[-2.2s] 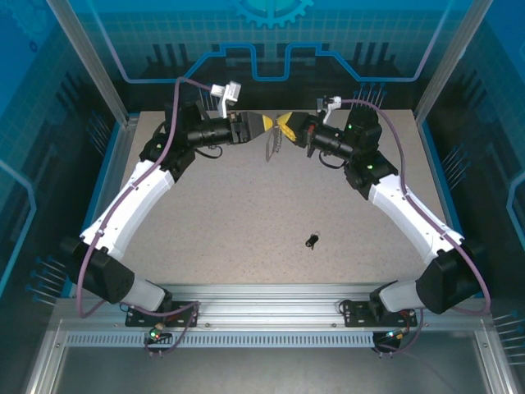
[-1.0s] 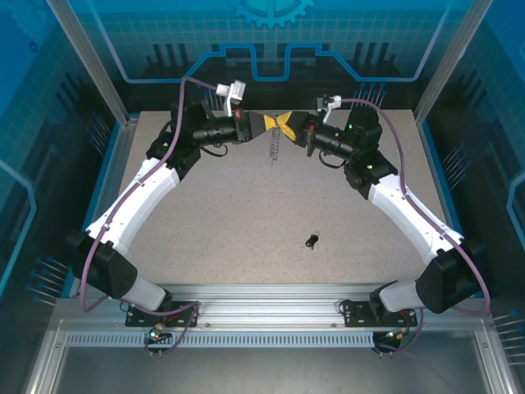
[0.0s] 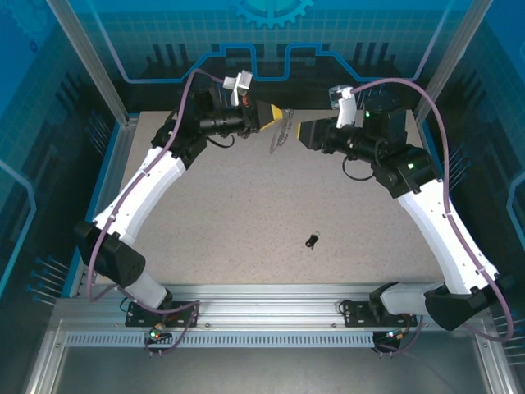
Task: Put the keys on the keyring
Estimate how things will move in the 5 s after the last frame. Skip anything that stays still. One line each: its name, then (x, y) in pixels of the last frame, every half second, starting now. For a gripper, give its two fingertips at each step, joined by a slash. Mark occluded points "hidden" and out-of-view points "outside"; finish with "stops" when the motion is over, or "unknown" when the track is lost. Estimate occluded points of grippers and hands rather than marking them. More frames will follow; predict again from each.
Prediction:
metal key holder with rings: (281, 130) (282, 133) (283, 135) (285, 134) (285, 138) (286, 135) (287, 133) (286, 132) (283, 135) (281, 131) (296, 130)
robot's left gripper: (281, 115)/(281, 115) (281, 111)/(281, 111) (281, 118)/(281, 118) (281, 118)/(281, 118) (282, 120)/(282, 120) (282, 122)/(282, 121) (282, 119)/(282, 118) (282, 114)/(282, 114) (281, 119)/(281, 118) (280, 120)/(281, 116) (270, 115)/(273, 107)
robot's right gripper: (299, 127)/(310, 125) (293, 134)/(304, 126) (286, 121)/(294, 114) (300, 114)/(307, 110) (300, 122)/(306, 119) (295, 117)/(301, 121) (291, 125)/(294, 134) (290, 114)/(291, 123) (286, 114)/(287, 120) (285, 116)/(285, 116) (294, 111)/(294, 111)

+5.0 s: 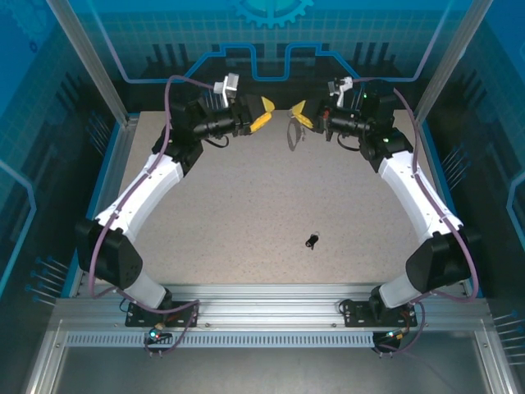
metal key holder with rings: (296, 130) (282, 132) (275, 133) (277, 132) (277, 131) (280, 131) (280, 129) (279, 127) (280, 124) (289, 120) (286, 122)
robot's left gripper: (270, 115)/(273, 107) (274, 116)/(277, 109) (277, 113)/(279, 108) (278, 113)/(279, 111) (279, 112)/(279, 112) (281, 109)/(281, 108) (277, 107)/(277, 107) (276, 107)/(276, 107) (276, 115)/(277, 103) (267, 101)/(269, 90) (273, 107)/(275, 99)
robot's right gripper: (294, 111)/(294, 111) (287, 112)/(287, 112) (282, 111)/(282, 111) (280, 111)/(280, 111) (284, 101)/(285, 112) (287, 105)/(289, 115) (285, 107)/(287, 114) (281, 108)/(281, 109) (284, 108)/(284, 108) (292, 103)/(292, 103) (288, 102)/(288, 102)

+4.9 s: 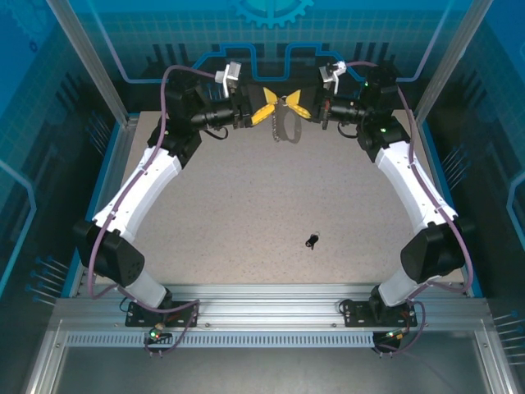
robot's left gripper: (273, 107)/(275, 99) (273, 108)/(275, 99) (272, 102)/(273, 93) (271, 91)/(273, 82) (275, 81)/(279, 73) (273, 86)/(277, 78) (258, 90)/(263, 84) (280, 116)/(285, 110) (281, 119)/(285, 111) (282, 115)/(287, 106) (283, 114)/(287, 106)

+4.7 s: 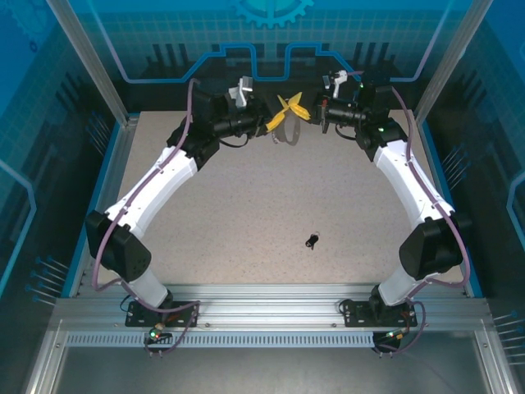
metal key holder with rings: (286, 124) (284, 125) (285, 126) (282, 120) (273, 112) (281, 119) (279, 123) (275, 126) stops
robot's left gripper: (283, 115)/(287, 107) (283, 111)/(287, 101) (283, 105)/(285, 101) (282, 102)/(282, 101) (275, 91)/(275, 91) (275, 93)/(275, 93) (275, 103)/(275, 102) stops
robot's right gripper: (290, 104)/(290, 104) (289, 106)/(289, 106) (289, 106)/(289, 106) (298, 94)/(299, 106) (319, 83)/(332, 84) (290, 134)/(300, 124) (278, 123)/(289, 111) (281, 112)/(291, 102) (280, 113)/(289, 102) (277, 112)/(284, 104) (279, 107)/(279, 107)

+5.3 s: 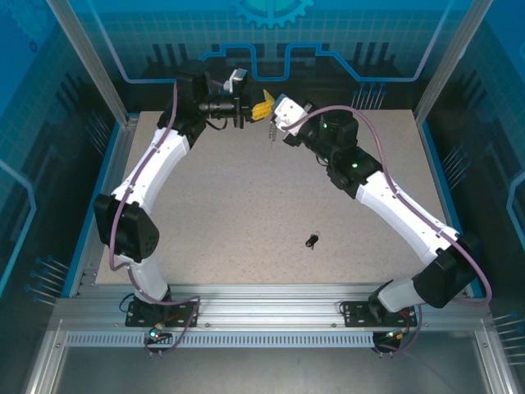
metal key holder with rings: (273, 122) (278, 117) (305, 104) (293, 100) (289, 102) (292, 104) (296, 107) (304, 121) (287, 136) stops
robot's left gripper: (275, 107)/(275, 103) (273, 98)/(274, 86) (271, 77)/(271, 68) (284, 71)/(284, 66) (294, 74)/(295, 70) (298, 76)/(298, 72) (299, 75)/(299, 75) (297, 93)/(297, 93) (289, 106)/(289, 106) stops
robot's right gripper: (279, 106)/(279, 106) (290, 97)/(290, 97) (308, 81)/(308, 81) (303, 79)/(303, 79) (302, 80)/(302, 80) (301, 81)/(301, 81) (300, 82)/(300, 82) (329, 77)/(334, 79) (303, 100)/(306, 99) (291, 112)/(292, 111) (290, 111)/(290, 111)

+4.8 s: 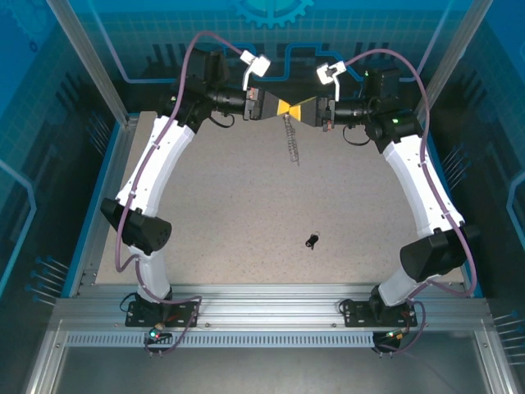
metal key holder with rings: (291, 137) (286, 132) (292, 104) (298, 93) (289, 103) (288, 105) (291, 100) (291, 99) (288, 107) (282, 123) (273, 145)
robot's left gripper: (288, 108)/(288, 108) (284, 98)/(288, 97) (277, 76)/(279, 72) (286, 74)/(287, 70) (288, 74)/(288, 71) (288, 77)/(289, 74) (288, 77)/(288, 74) (287, 73)/(287, 72) (287, 74)/(287, 74) (276, 98)/(276, 98) (269, 125)/(269, 125)
robot's right gripper: (290, 112)/(291, 112) (296, 108)/(296, 108) (305, 81)/(305, 81) (300, 72)/(300, 72) (293, 75)/(293, 75) (293, 74)/(293, 74) (293, 74)/(293, 74) (292, 74)/(292, 74) (294, 73)/(295, 77) (324, 129)/(331, 137) (322, 220)/(330, 223)

